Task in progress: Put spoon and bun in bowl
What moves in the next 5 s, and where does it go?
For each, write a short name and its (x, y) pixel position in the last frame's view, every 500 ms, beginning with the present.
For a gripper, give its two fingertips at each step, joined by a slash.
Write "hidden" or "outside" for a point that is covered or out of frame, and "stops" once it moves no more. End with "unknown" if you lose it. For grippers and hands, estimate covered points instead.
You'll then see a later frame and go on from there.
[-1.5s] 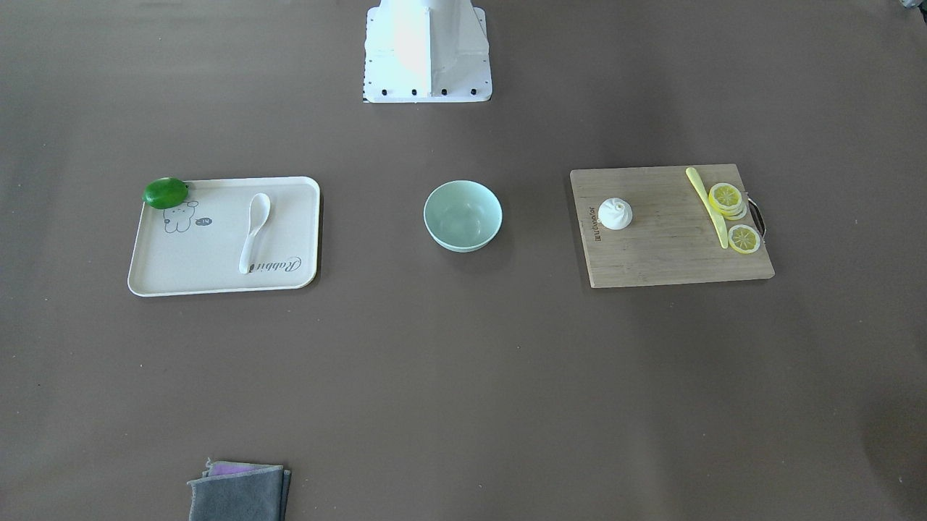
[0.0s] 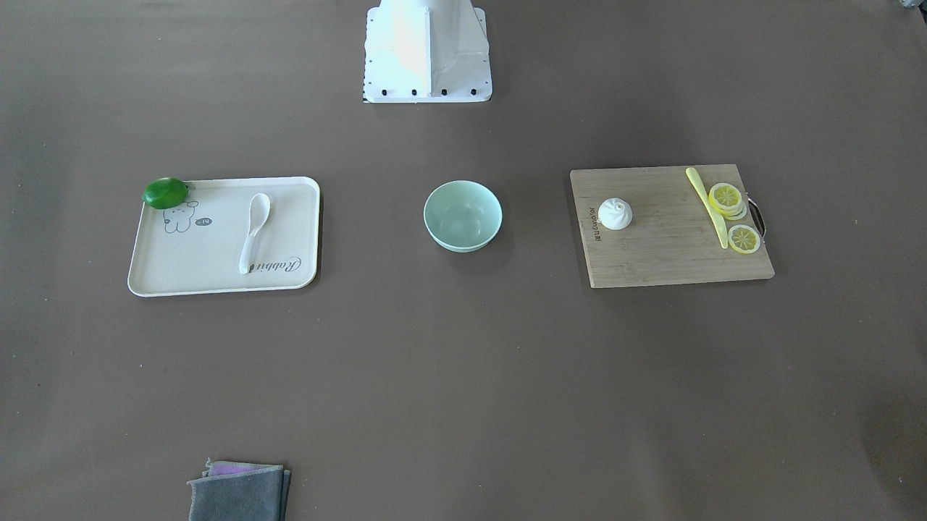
white spoon: (255, 230) (255, 230) (255, 230) (255, 230) (255, 230) (255, 230) (256, 230) (259, 229) (263, 227) (292, 217) (331, 207)
robot's left gripper: outside outside/(905, 146) (841, 225)/(789, 199) (715, 250)/(662, 238) (690, 242)/(638, 230) (688, 241)/(636, 228) (688, 241)/(636, 228) (689, 242)/(638, 229) (690, 242)/(638, 230) (682, 239)/(631, 228) (655, 220)/(607, 210)
robot's right gripper: outside outside (46, 258)/outside (132, 269)/(78, 282) (232, 255)/(183, 258) (269, 247)/(222, 247) (273, 244)/(233, 244) (270, 245)/(245, 245) (265, 243)/(262, 243) (294, 228)/(290, 228) (337, 218)/(332, 218)

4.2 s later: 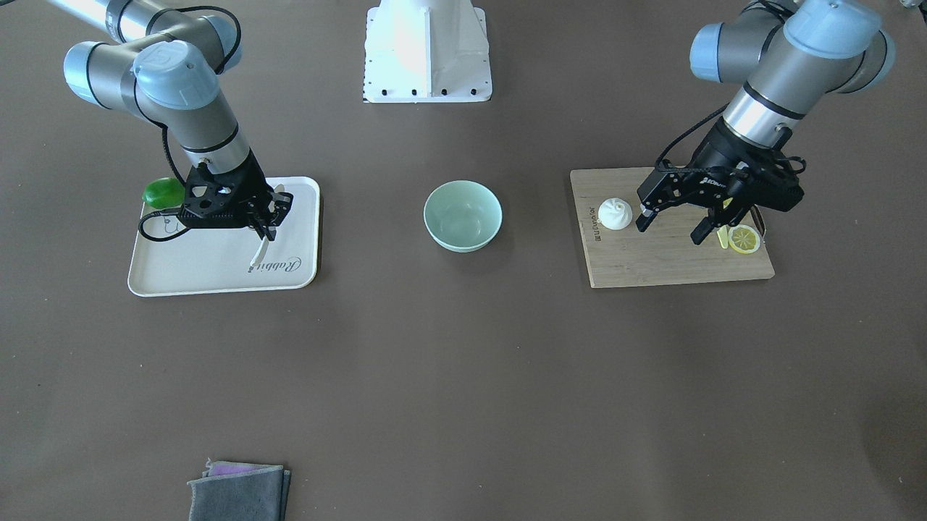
white spoon: (268, 223) (307, 213) (346, 203) (382, 198) (414, 200) (442, 213) (456, 222) (460, 228) stops
white bun: (614, 214) (614, 214) (614, 214) (614, 214) (611, 210) (605, 201) (596, 199) (585, 202) (546, 205) (490, 207) (474, 207)
robot's left gripper: (691, 243)/(639, 231) (671, 233)/(621, 223) (648, 216)/(600, 206) (641, 218)/(598, 209) (622, 219)/(609, 216) (610, 203)/(604, 202) (609, 201)/(605, 199) (604, 204)/(601, 202) (551, 214)/(547, 213) (481, 212)/(477, 211) (474, 210)/(456, 205)
robot's right gripper: (273, 238)/(269, 238) (309, 225)/(305, 225) (351, 213)/(347, 214) (384, 211)/(380, 211) (412, 202)/(407, 203) (446, 213)/(442, 213) (460, 241)/(456, 242) (473, 238)/(455, 239) (460, 232)/(406, 234) (352, 244)/(294, 248) (286, 250)/(227, 253)

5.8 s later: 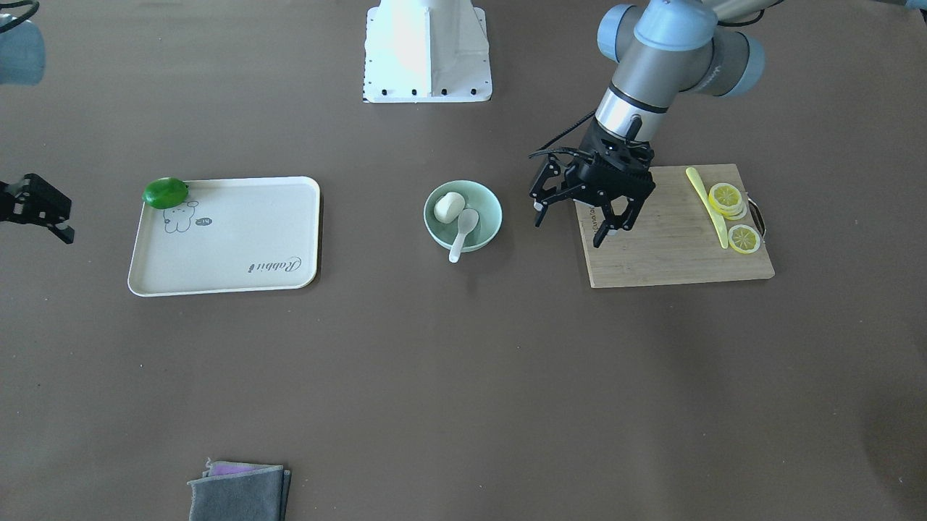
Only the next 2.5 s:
robot's left gripper: (596, 249)/(541, 231) (744, 279)/(679, 265) (891, 280)/(820, 276) outside outside outside
robot's right gripper: (68, 239)/outside outside outside outside outside outside

